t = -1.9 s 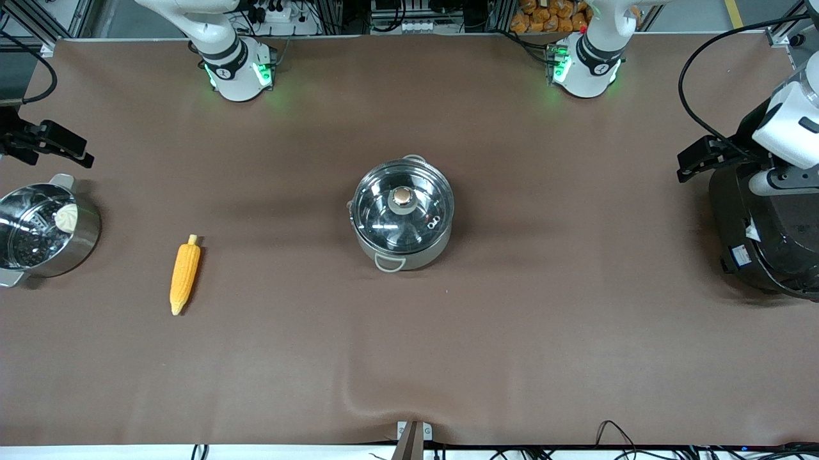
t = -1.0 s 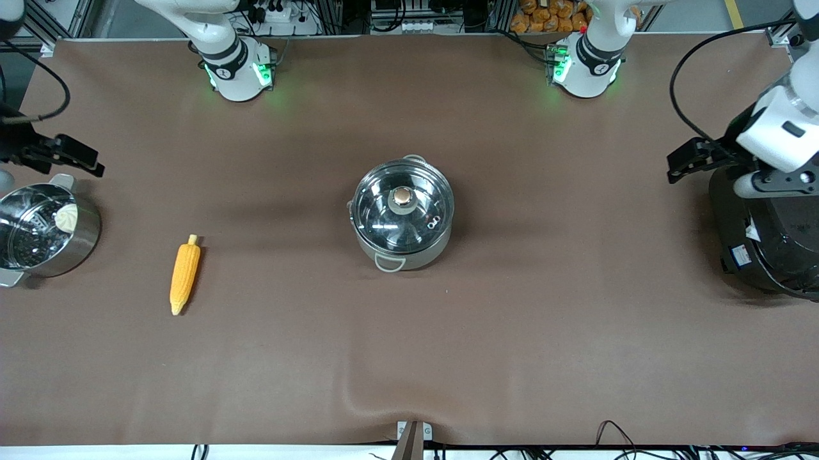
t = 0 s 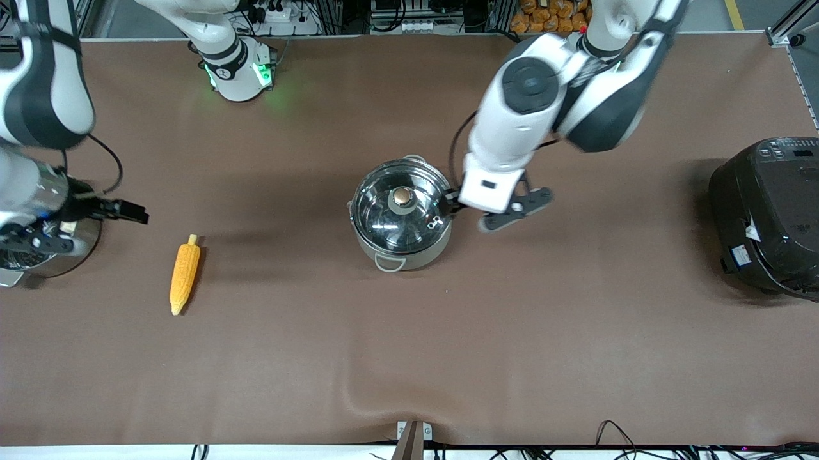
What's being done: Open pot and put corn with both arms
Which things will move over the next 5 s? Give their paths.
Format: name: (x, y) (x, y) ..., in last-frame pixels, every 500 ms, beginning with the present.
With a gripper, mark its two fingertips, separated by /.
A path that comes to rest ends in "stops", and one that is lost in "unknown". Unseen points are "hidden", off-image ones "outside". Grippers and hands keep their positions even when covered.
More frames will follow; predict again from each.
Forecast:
yellow corn cob: (184, 275) (184, 275) (184, 275) (184, 275) (184, 275) (184, 275) (184, 277) (201, 270) (230, 260) (279, 245) (329, 230)
glass pot lid with knob: (402, 204) (402, 204) (402, 204) (402, 204) (402, 204) (402, 204) (402, 204) (401, 204) (413, 205) (469, 207) (526, 209)
left gripper: (67, 247)/(31, 244) (122, 279)/(87, 277) (164, 284)/(133, 282) (168, 284)/(138, 282) (184, 284)/(157, 283) (190, 282)/(168, 282) (192, 281)/(171, 281) (210, 274)/(189, 275) (238, 262)/(217, 266) (288, 244)/(267, 251) (337, 227)/(318, 236)
right gripper: (490, 222)/(530, 208) (416, 224)/(448, 209) (402, 217)/(432, 205) (397, 213)/(423, 200) (395, 209)/(418, 197) (394, 205)/(413, 195) (394, 201)/(410, 193) (394, 201)/(409, 193) (406, 201)/(422, 194) (463, 204)/(480, 200) (519, 207)/(538, 206)

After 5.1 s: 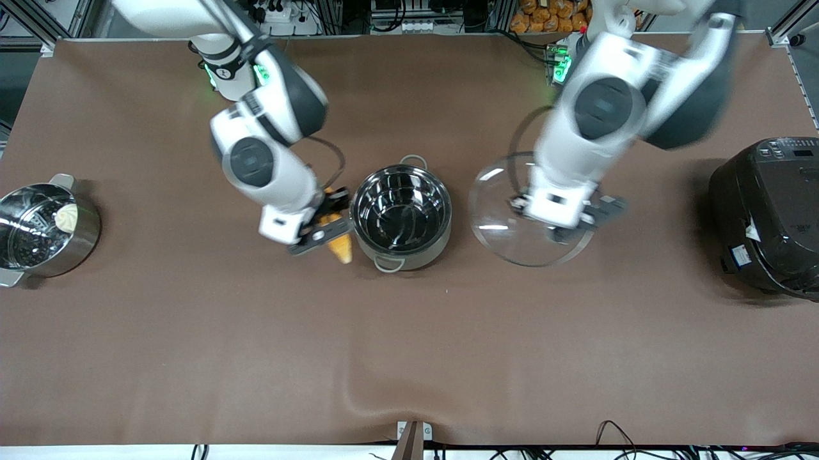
yellow corn cob: (335, 229) (367, 213) (380, 203) (387, 205) (393, 206) (396, 209) (399, 212) stops
glass pot lid with knob: (532, 210) (568, 234) (555, 243) (551, 246) (549, 249) stops
left gripper: (343, 225)/(324, 234) (377, 214)/(360, 224) (391, 206)/(377, 216) (398, 206)/(384, 217) (398, 208)/(385, 219) (355, 227)/(334, 238) (312, 246)/(283, 258) (261, 248)/(223, 259) (192, 212)/(146, 221) (123, 176)/(68, 183) (75, 152)/(17, 158)
right gripper: (526, 207)/(545, 207) (566, 230)/(583, 227) (553, 238)/(569, 234) (549, 242)/(565, 237) (550, 245)/(567, 240) (588, 244)/(613, 237) (625, 243)/(660, 234) (660, 239)/(702, 229) (688, 226)/(732, 218) (716, 213)/(763, 207) (736, 204)/(785, 198)

